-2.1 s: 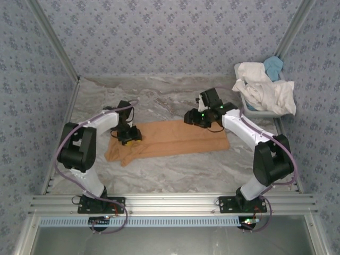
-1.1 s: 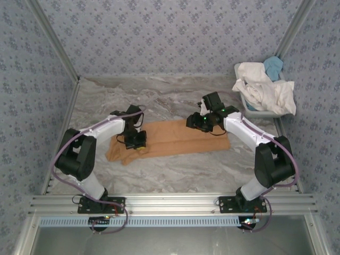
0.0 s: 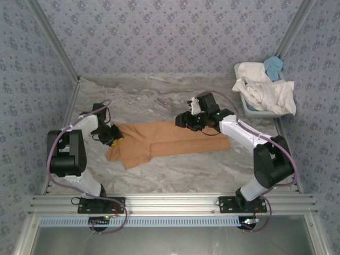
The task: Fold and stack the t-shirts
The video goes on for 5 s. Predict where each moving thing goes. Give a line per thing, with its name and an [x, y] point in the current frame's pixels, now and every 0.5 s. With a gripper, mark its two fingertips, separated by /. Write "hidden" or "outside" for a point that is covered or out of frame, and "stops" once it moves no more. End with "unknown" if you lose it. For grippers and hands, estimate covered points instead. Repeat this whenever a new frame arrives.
robot's left gripper: [117, 143]/[121, 140] [118, 140]/[119, 139] [117, 142]/[117, 142] [117, 144]/[117, 144] [117, 131]/[117, 131] [117, 125]/[117, 125] [117, 126]/[119, 125] [116, 135]/[122, 132] [117, 136]/[122, 134] [121, 136]/[121, 136] [119, 133]/[119, 133]

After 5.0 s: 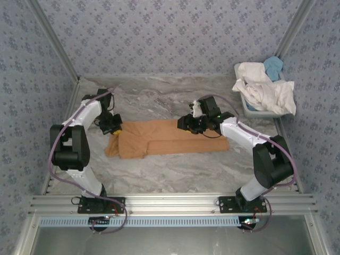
orange t-shirt: [166, 138] [167, 137] [167, 137] [167, 137] [169, 135] [181, 131] stops
robot's left gripper: [119, 132]/[119, 132] [119, 126]/[119, 126] [119, 124]/[120, 123] [112, 125]/[119, 122] [127, 142]/[130, 140] [146, 107]/[149, 104] [177, 93]/[181, 89] [153, 78]/[158, 74] [165, 134]/[170, 132] [164, 178]/[170, 176] [166, 180]/[170, 179]
robot's right gripper: [177, 126]/[182, 129] [177, 126]/[182, 128] [178, 127]/[183, 129] [195, 124]/[200, 127] [208, 131]/[214, 133] [207, 154]/[213, 158] [180, 157]/[185, 163] [189, 147]/[195, 154] [198, 139]/[204, 142] [202, 164]/[209, 167] [201, 170]/[209, 173]

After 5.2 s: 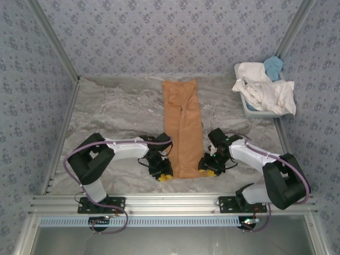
orange t-shirt: [183, 131] [183, 131] [183, 131] [182, 132] [181, 131] [180, 122] [180, 116] [180, 114] [180, 114] [180, 112] [180, 108]
robot's left gripper: [166, 180]/[170, 178] [165, 175]/[172, 173] [170, 175]/[171, 174] [169, 176]/[169, 176] [167, 176]/[167, 176] [168, 145]/[168, 145] [168, 117]/[168, 117] [156, 121]/[163, 114] [161, 144]/[167, 138] [166, 139]/[166, 139] [163, 121]/[163, 121]
robot's right gripper: [200, 171]/[208, 174] [200, 172]/[207, 175] [203, 173]/[210, 176] [202, 171]/[202, 171] [201, 176]/[201, 176] [199, 142]/[199, 142] [196, 113]/[197, 113] [198, 108]/[205, 113] [196, 138]/[204, 143] [196, 140]/[198, 142] [196, 121]/[196, 121]

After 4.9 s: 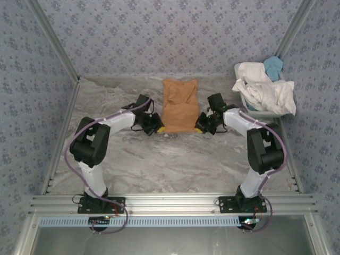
orange t-shirt: [180, 107] [182, 112] [184, 139] [184, 134] [183, 130] [185, 124] stops
robot's left gripper: [163, 129]/[163, 129] [164, 130]/[164, 130] [163, 162]/[163, 162] [164, 139]/[164, 139] [169, 114]/[169, 114] [164, 104]/[170, 97] [168, 115]/[170, 112] [174, 106]/[176, 104] [165, 100]/[170, 95] [178, 144]/[183, 135] [187, 144]/[189, 134]
robot's right gripper: [196, 129]/[196, 129] [198, 130]/[198, 130] [202, 164]/[202, 164] [203, 147]/[204, 147] [202, 121]/[203, 121] [203, 104]/[209, 111] [199, 112]/[200, 113] [198, 116]/[200, 117] [199, 106]/[202, 110] [206, 114]/[210, 122] [208, 120]/[211, 129]

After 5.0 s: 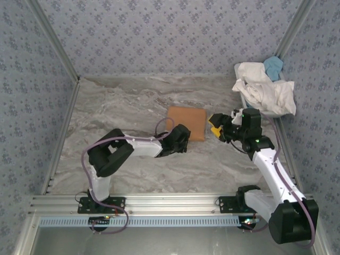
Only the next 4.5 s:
orange t-shirt: [185, 124] [175, 115] [140, 102] [107, 95] stops
robot's left gripper: [186, 144]/[188, 135] [186, 130]/[186, 130] [138, 112]/[138, 112] [110, 107]/[110, 107] [108, 115]/[113, 99] [80, 127]/[94, 112] [84, 139]/[101, 132] [90, 131]/[107, 126] [91, 124]/[109, 120] unknown
robot's right gripper: [208, 120]/[211, 129] [209, 121]/[213, 130] [210, 120]/[215, 129] [207, 117]/[211, 126] [207, 112]/[212, 119] [229, 110]/[244, 123] [232, 132]/[250, 137] [230, 124]/[248, 127] [230, 119]/[248, 122] unknown

